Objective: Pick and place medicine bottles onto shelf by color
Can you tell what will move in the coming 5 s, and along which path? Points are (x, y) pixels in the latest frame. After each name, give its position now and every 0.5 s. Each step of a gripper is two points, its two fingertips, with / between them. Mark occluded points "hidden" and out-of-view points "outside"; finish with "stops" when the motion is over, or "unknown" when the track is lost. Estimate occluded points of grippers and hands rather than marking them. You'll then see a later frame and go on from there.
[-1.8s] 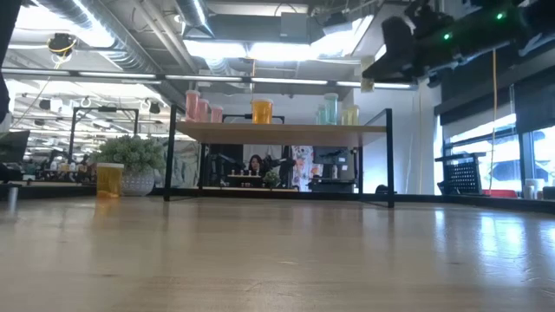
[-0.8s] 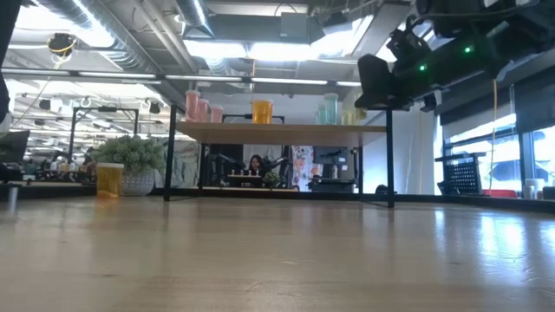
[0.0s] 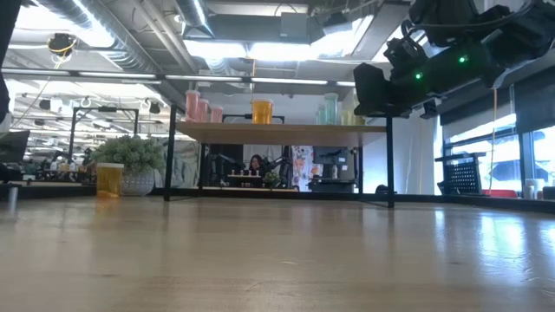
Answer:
robot's right gripper: (356, 116)/(364, 118) (356, 115)/(364, 117) (354, 116)/(365, 118) (352, 109)/(363, 111) (360, 104)/(373, 106) (368, 77)/(380, 80) (349, 94)/(356, 96) (343, 110)/(352, 111) (344, 113)/(353, 114) (348, 113)/(358, 113) (335, 67)/(343, 69)

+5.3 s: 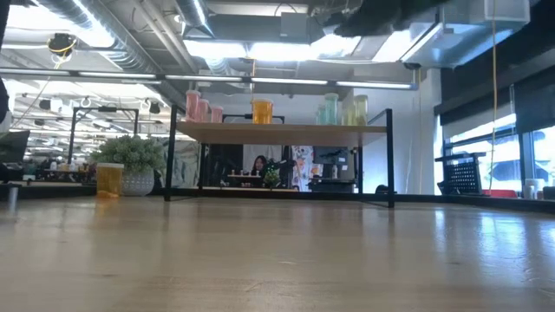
robot's left gripper: outside outside (134, 18)/(146, 10) (111, 59)/(123, 54) (110, 95)/(124, 92) (107, 117)/(122, 116) (108, 124)/(124, 124) stops
robot's right gripper: (333, 37)/(341, 38) outside outside outside outside outside outside outside stops

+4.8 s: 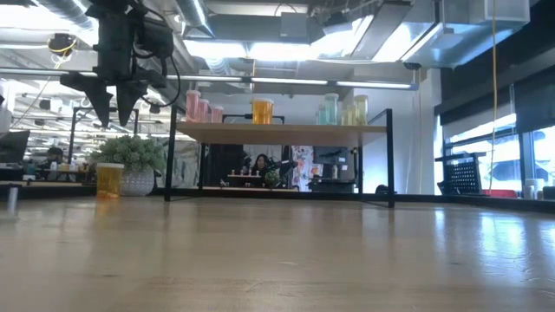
robot's left gripper: (108, 126)/(124, 125) (107, 126)/(123, 125) (106, 129)/(125, 128) (100, 136)/(131, 137) (99, 135)/(119, 133) (100, 150)/(115, 148) (109, 162)/(121, 161) (110, 162)/(121, 163) (108, 170)/(119, 171) (109, 170)/(119, 171) (99, 170)/(107, 171)

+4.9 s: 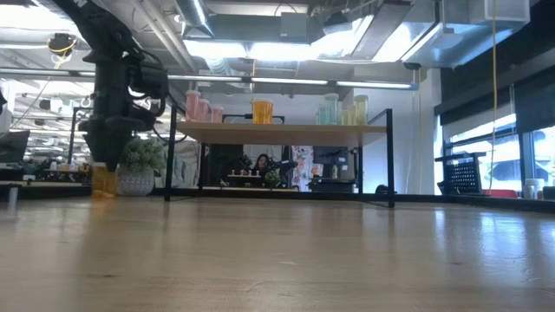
orange medicine bottle: (105, 179) (86, 166) (106, 127) (123, 56) (166, 31) (195, 36) (220, 14) (220, 11) (230, 3) stops
robot's left gripper: (104, 170)/(112, 171) (88, 156)/(94, 155) (102, 120)/(107, 114) (125, 57)/(124, 40) (159, 32)/(158, 9) (192, 32)/(194, 9) (212, 14)/outside (212, 10)/outside (219, 2)/outside stops
robot's right gripper: outside outside outside outside outside outside outside outside outside outside/(259, 6) outside/(251, 5)

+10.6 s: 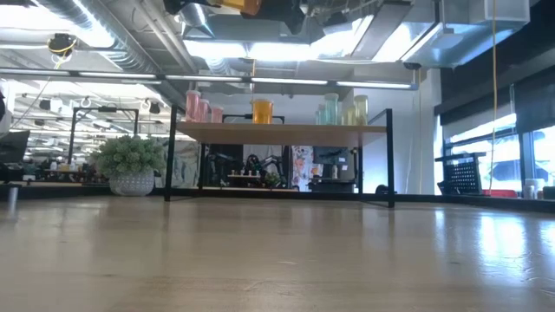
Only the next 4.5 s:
robot's left gripper: outside outside (224, 2)/outside (225, 6)/outside (225, 7)/outside (225, 7)/outside (225, 7)/outside (223, 10)/outside stops

